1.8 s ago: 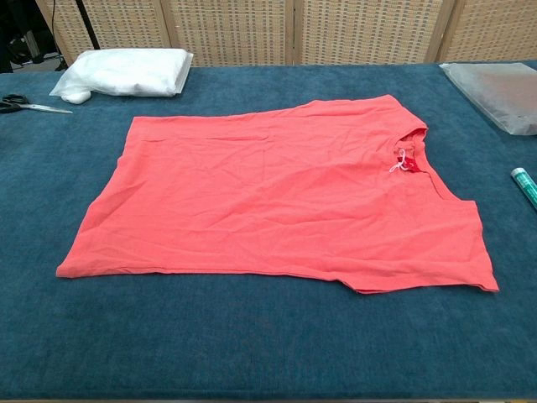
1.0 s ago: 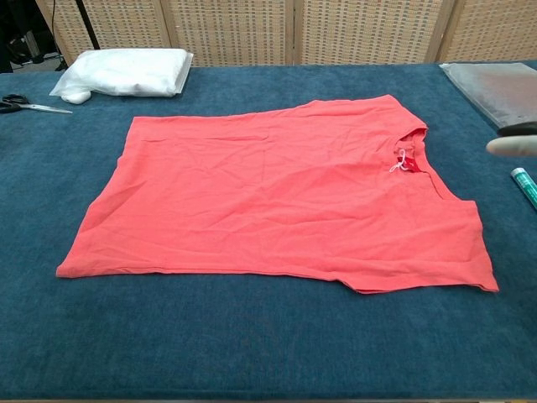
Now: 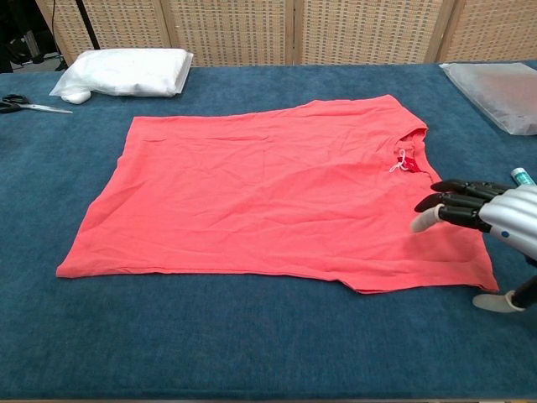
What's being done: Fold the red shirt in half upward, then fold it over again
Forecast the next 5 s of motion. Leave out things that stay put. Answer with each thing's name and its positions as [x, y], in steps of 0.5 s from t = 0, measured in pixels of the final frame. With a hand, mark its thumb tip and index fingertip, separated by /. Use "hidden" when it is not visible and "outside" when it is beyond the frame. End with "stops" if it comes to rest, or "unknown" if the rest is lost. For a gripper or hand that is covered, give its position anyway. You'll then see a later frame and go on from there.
left robot hand: outside outside outside outside outside [21, 267]/[46, 210] [57, 277]/[85, 228] [70, 276]/[91, 238] [82, 266]/[92, 251] [83, 261]/[89, 256] [72, 260]/[78, 255]
right robot hand: [474, 301]/[412, 228] [466, 294]/[420, 237] [463, 267]/[439, 243] [459, 250]/[450, 245] [457, 248]/[448, 243] [457, 246]/[448, 241] [459, 244]/[449, 237] [459, 242]/[450, 236] [460, 241]/[450, 234] [459, 240]/[449, 233] [462, 250]/[449, 243]

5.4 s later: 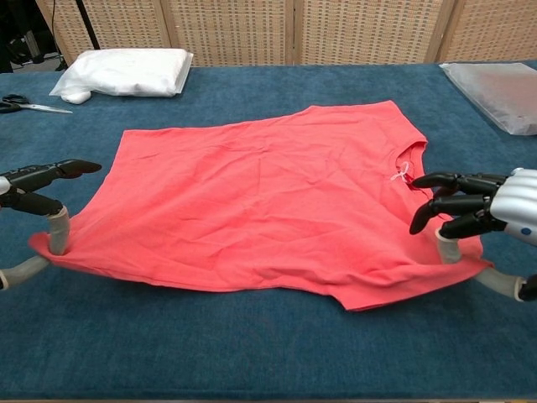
red shirt: [273, 209] [273, 258] [264, 290] [266, 287] [267, 236] [262, 218] [265, 210] [265, 208] [265, 207] stops
left robot hand: [50, 259]/[57, 253] [0, 316]/[3, 306] [0, 353]/[0, 338] [0, 297]/[2, 287] [29, 201]/[37, 197] [66, 170]/[71, 165] [87, 171]/[90, 166] [96, 180]/[98, 175] [98, 189]/[105, 167] [93, 186]/[108, 138] [80, 164]/[95, 112]
right robot hand: [469, 270]/[452, 264] [505, 353]/[483, 346] [535, 401]/[527, 401] [534, 348]/[509, 338] [470, 200]/[453, 194] [428, 146]/[415, 140] [401, 133]/[390, 128] [390, 135]/[382, 131] [389, 134]/[381, 130] [387, 131]/[380, 127] [384, 124]/[375, 107]

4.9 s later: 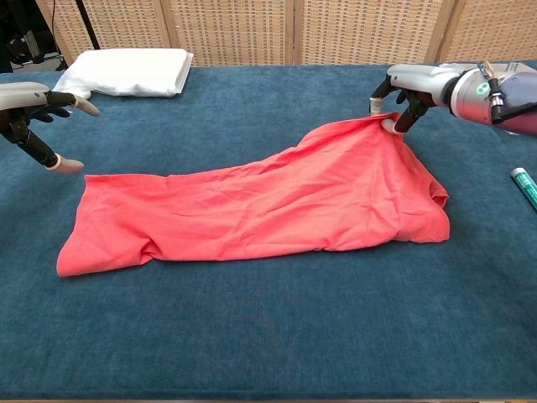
red shirt: [265, 202] [263, 206] [263, 206] [263, 206] [263, 206] [263, 206] [263, 206] [263, 206] [260, 205] [239, 203] [159, 201]
left robot hand: [83, 165]/[98, 114] [69, 156]/[84, 102] [49, 170]/[71, 113] [59, 177]/[78, 122] [84, 185]/[101, 146] [98, 189]/[110, 165] [103, 196]/[111, 175] [104, 198]/[105, 181] [97, 194]/[94, 182] [71, 186]/[69, 176] [7, 175]/[4, 166]
right robot hand: [383, 122]/[376, 117] [389, 133]/[372, 67] [445, 113]/[418, 23] [535, 105]/[517, 4] outside outside outside outside outside outside outside

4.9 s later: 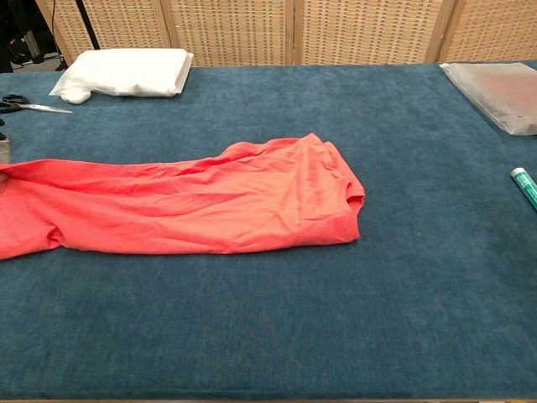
red shirt: [174, 201] [102, 202] [116, 199] [145, 193] [174, 191] [185, 192] [190, 192] stops
left robot hand: [7, 175]/[4, 166] outside outside [88, 106]/[92, 95] [171, 113]/[175, 102] [204, 119]/[206, 109] [239, 133]/[241, 123] [243, 139]/[253, 76] [163, 134]/[183, 102] [138, 146]/[154, 123] [151, 161]/[165, 139]

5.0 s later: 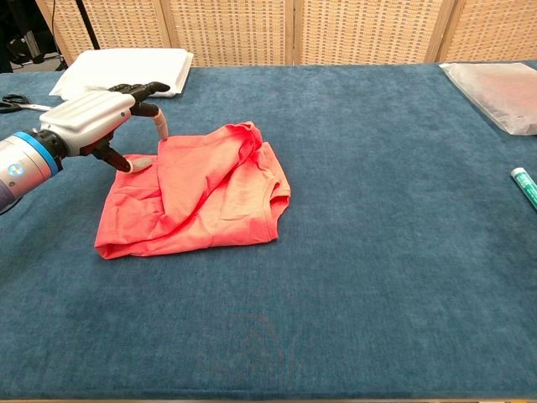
left robot hand: [151, 161]/[165, 139] [160, 163]/[173, 143] [163, 160]/[175, 148] [167, 141]/[175, 137] [189, 127]/[197, 125] [231, 142]/[241, 144] [258, 178]/[279, 169] [261, 196]/[315, 145] [221, 172]/[266, 110] [229, 166]/[268, 100] [266, 161]/[305, 97]

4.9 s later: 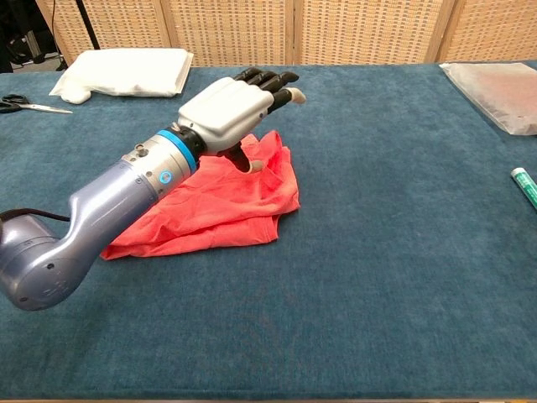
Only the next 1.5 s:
left robot hand: [264, 165]/[304, 102] [271, 149]/[308, 79] [172, 113]/[204, 32] [97, 89]/[126, 0]

